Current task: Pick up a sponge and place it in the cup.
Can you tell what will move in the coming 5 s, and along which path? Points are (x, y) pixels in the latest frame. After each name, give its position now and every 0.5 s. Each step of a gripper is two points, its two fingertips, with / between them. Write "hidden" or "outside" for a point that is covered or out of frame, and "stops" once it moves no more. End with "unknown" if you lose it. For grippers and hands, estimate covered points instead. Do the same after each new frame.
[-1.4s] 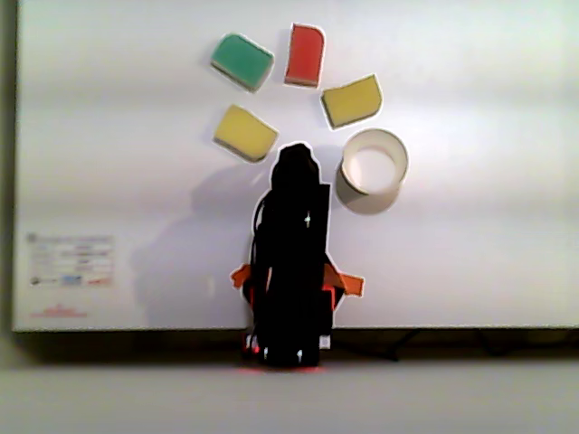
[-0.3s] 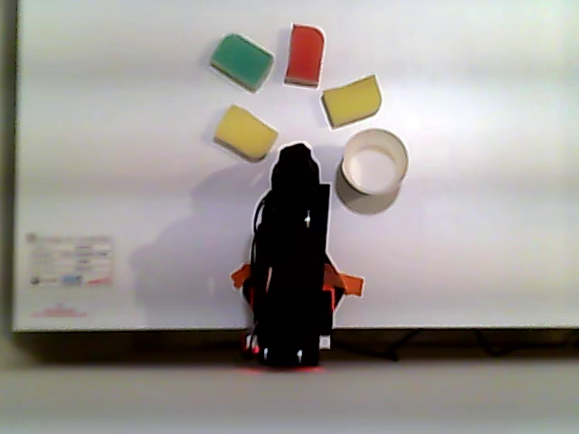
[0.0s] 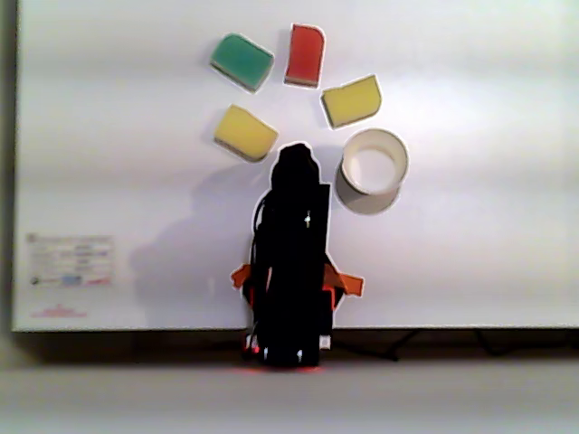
yellow sponge: (245, 133) (245, 133) (245, 133) (245, 133) (245, 133) (245, 133) (245, 133) hidden hidden hidden (240, 107)
black robot gripper: (295, 156)/(297, 145) (295, 156)/(297, 145) (295, 156)/(297, 145) (294, 157)/(295, 146) (289, 161)/(289, 150) (279, 169)/(279, 156) (260, 159)/(258, 134) (242, 149)/(242, 108) (241, 140)/(241, 103) (239, 131)/(241, 98) (238, 122)/(241, 93)

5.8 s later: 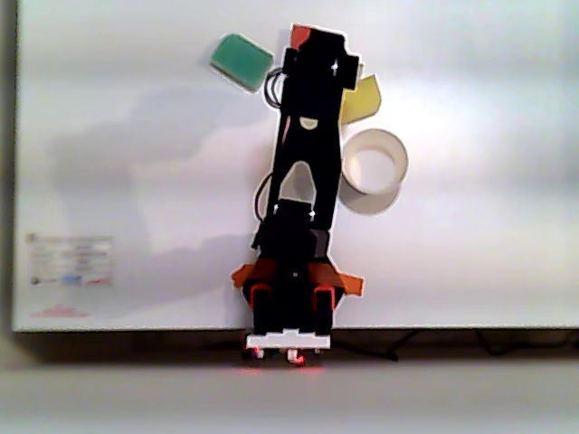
yellow sponge: (329, 72) hidden (376, 149) hidden hidden (371, 167) stops
black robot gripper: (324, 85)/(331, 56) (358, 126)/(376, 99) (363, 153)/(383, 128) (362, 162)/(383, 132) (361, 165)/(386, 128) (333, 137)/(347, 101) (296, 140)/(300, 116) (289, 148)/(290, 131) (289, 154)/(290, 142) stops

